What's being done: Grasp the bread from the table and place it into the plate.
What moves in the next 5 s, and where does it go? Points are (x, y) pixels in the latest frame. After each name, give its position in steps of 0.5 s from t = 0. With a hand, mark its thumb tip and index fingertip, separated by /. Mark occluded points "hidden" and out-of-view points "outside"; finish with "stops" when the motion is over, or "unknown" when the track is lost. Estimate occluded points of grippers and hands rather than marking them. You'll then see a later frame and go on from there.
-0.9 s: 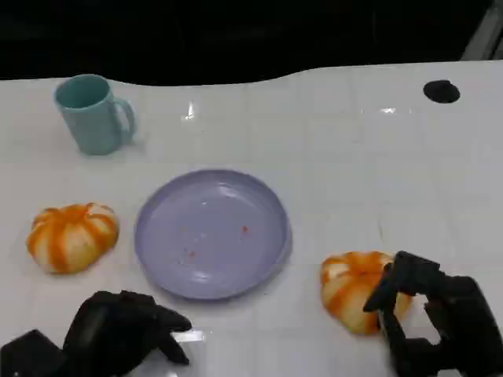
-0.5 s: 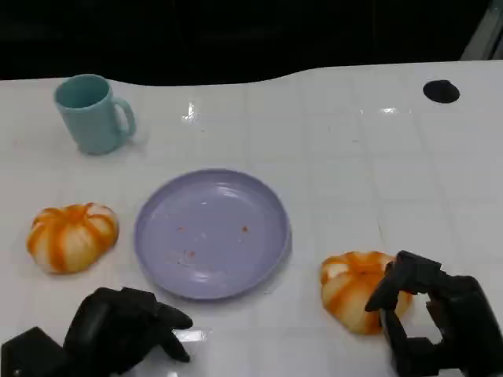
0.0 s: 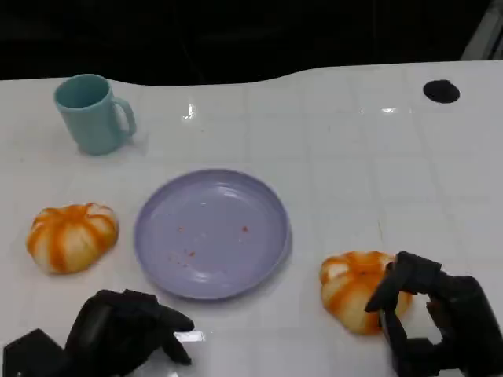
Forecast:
orange-striped bread roll: (365, 292) (365, 292) (365, 292) (365, 292) (365, 292) (362, 289) (349, 269) (336, 249) (314, 228) (266, 219) (237, 227)
left robot hand: (190, 363)/(194, 327) (192, 363)/(195, 328) (193, 364)/(197, 328) (195, 364)/(198, 329) (196, 368)/(200, 333) (195, 371)/(199, 335) (195, 371)/(199, 335) (196, 371)/(199, 335) (196, 370)/(200, 334) (199, 367)/(204, 331) (202, 368)/(207, 332)
right robot hand: (384, 307)/(365, 309) (385, 318)/(353, 291) (386, 329)/(340, 273) (387, 340)/(327, 255) (388, 340)/(332, 265) (384, 328)/(336, 262) (367, 307)/(328, 247) (351, 286)/(320, 231) (329, 265)/(303, 214) (285, 253)/(254, 205) (254, 259)/(224, 205)

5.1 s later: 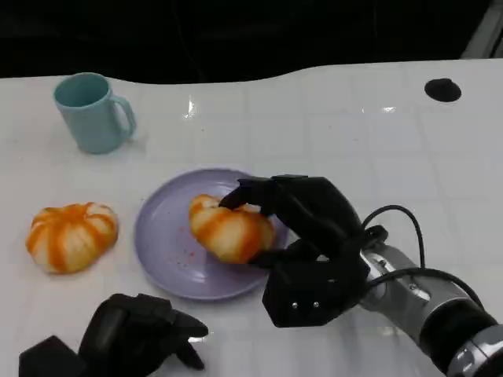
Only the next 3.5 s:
orange-striped bread roll: (232, 229) (226, 243) (226, 253) stops
right robot hand: (249, 262)/(219, 205) (249, 262)/(216, 199) (269, 280)/(237, 210) (310, 288)/(281, 222) (361, 302)/(338, 278) (388, 316)/(371, 318) (387, 322)/(370, 324) (384, 324)/(366, 327)

